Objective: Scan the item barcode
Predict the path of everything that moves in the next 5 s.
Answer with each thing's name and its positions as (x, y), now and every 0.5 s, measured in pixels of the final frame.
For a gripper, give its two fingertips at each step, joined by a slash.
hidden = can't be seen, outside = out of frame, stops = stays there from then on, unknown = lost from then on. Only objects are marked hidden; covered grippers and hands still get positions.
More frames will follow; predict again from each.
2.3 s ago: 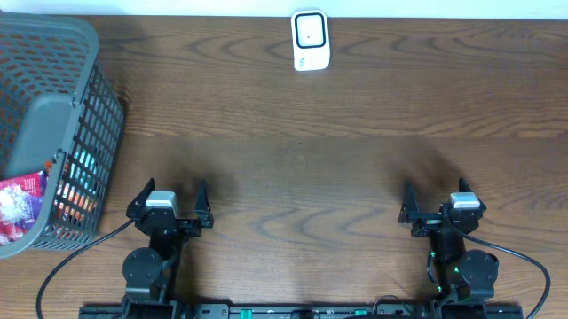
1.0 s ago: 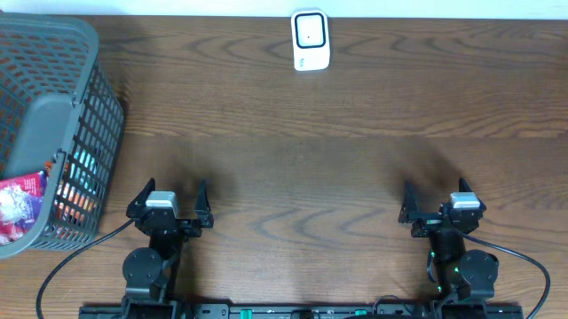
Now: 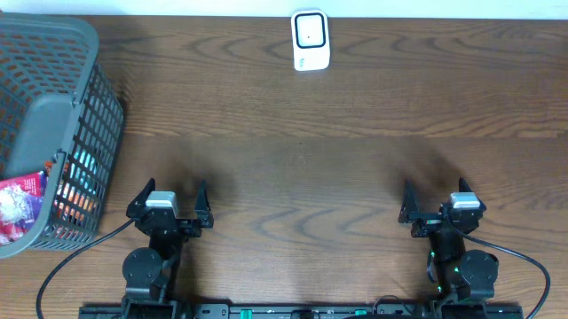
left gripper: (152, 179)/(203, 180) (152, 179)/(203, 180) (159, 179)/(206, 180) (182, 170)/(213, 168) (155, 121)/(198, 116) (128, 71)/(183, 63) outside outside outside outside (20, 193)/(41, 179)

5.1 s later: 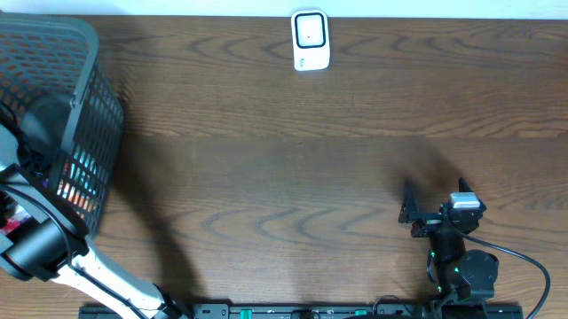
pink and purple packet: (16, 207) (19, 193) (14, 114) (176, 66) (294, 87) (356, 117) (367, 123) stops
left gripper: (20, 193)/(41, 179) (14, 182)/(32, 168) (2, 119)/(13, 105) (170, 62)/(179, 69) (300, 77)/(300, 96) (352, 100)/(346, 126) (262, 34)/(258, 72) (172, 62)/(175, 84) (89, 119)/(101, 119) (25, 167)/(44, 147) (37, 177)/(54, 154)

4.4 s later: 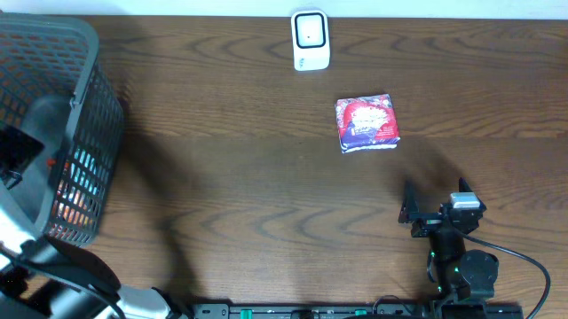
small orange pack: (72, 209) (72, 209) (72, 210) (73, 211) (74, 213) (48, 176) (16, 108) (120, 31) (282, 86) (311, 133) (324, 145)
left gripper: (23, 165)/(42, 146) (35, 175)/(52, 153) (46, 186)/(62, 162) (56, 203)/(67, 183) (63, 213)/(72, 197) (40, 179)/(49, 164) (11, 115)/(20, 100) (108, 21)/(115, 44) (286, 76)/(284, 96) (319, 119)/(314, 138) (328, 91)/(324, 121)

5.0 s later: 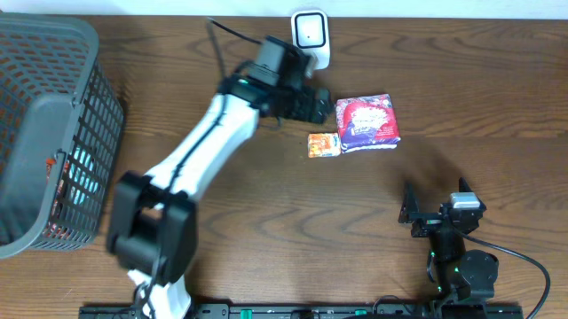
teal packet: (82, 173) (82, 173) (82, 173) (82, 173) (82, 173) (81, 174) (81, 179) (91, 168) (125, 102) (158, 37) (242, 59)
left gripper: (328, 91)/(324, 121) (176, 43)/(179, 81) (50, 59)/(65, 90) (17, 99)/(42, 122) (34, 130)/(56, 131) (51, 162)/(66, 136) (64, 185)/(75, 166) (76, 167)/(82, 160) (110, 97)/(114, 99) (144, 28)/(146, 39) (238, 48)/(239, 59)

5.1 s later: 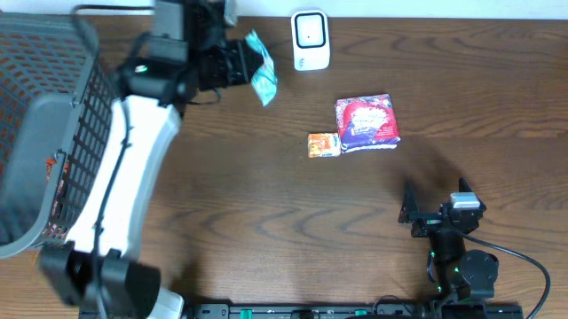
teal packet: (262, 68) (289, 119) stops
red candy bar: (57, 197) (57, 197) (57, 197) (57, 197) (57, 197) (57, 197) hidden hidden hidden hidden (42, 101)
left gripper: (260, 57)/(261, 67) (290, 103)/(289, 113) (283, 67)/(280, 86) (275, 30)/(271, 60) (86, 17)/(111, 56) (8, 97)/(27, 118) (15, 140)/(30, 149) (34, 169)/(48, 169) (51, 191)/(60, 186) (42, 169)/(50, 163) (38, 97)/(45, 92)

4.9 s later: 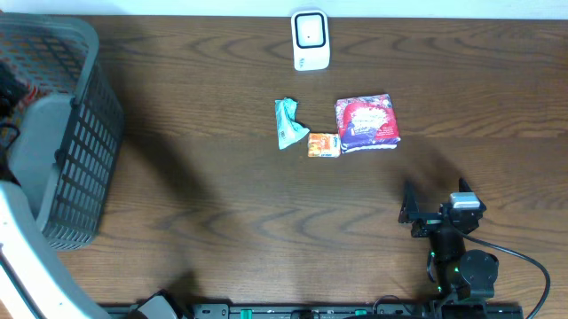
red candy bar: (21, 103) (124, 94) (226, 85) (252, 95) (257, 107) stops
left gripper: (17, 99)/(25, 92) (121, 89)/(127, 91) (226, 78)/(230, 89) (257, 84)/(256, 102) (264, 93)/(259, 117) (248, 99)/(247, 127) (233, 105)/(236, 137) (220, 110)/(227, 145) stops
right gripper: (408, 181)/(462, 178) (408, 181)/(462, 178) (408, 181)/(462, 178) (408, 181)/(462, 178) (408, 181)/(462, 178) (408, 181)/(462, 178) (408, 181)/(462, 178) (408, 180)/(463, 177) (410, 182)/(464, 174) (418, 198)/(465, 170) (425, 210)/(467, 167)

